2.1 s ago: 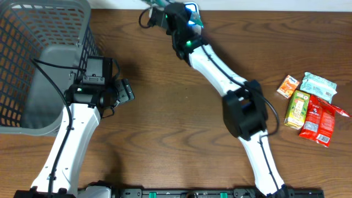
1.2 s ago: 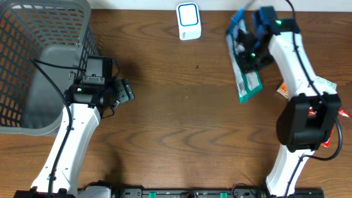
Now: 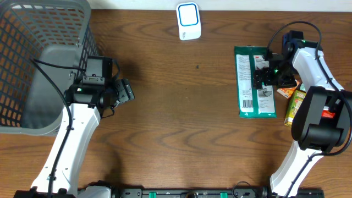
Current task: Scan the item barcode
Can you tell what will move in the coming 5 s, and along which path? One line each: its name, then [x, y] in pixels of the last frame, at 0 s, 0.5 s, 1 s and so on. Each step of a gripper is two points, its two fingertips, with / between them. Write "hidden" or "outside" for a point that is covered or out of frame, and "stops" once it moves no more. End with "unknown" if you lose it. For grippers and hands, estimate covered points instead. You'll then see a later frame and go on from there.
robot's right gripper: [254, 88]/[277, 87] [254, 88]/[277, 87] [254, 88]/[277, 87] [257, 84]/[281, 83] [275, 63]/[307, 59] [281, 64]/[321, 57] [284, 103]/[331, 89] [271, 120]/[312, 113] [271, 111]/[312, 105] [252, 111]/[283, 105] [248, 115]/[278, 111]

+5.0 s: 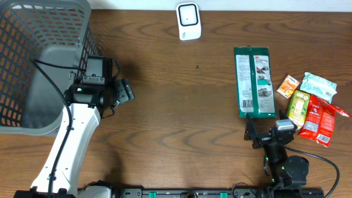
robot's left gripper: [110, 89]/[132, 81] [110, 89]/[132, 81] [108, 87]/[131, 79] [80, 92]/[108, 87] [64, 133]/[93, 128] [51, 114]/[80, 116] [73, 102]/[98, 104] [85, 105]/[107, 103] [98, 107]/[123, 109] stops

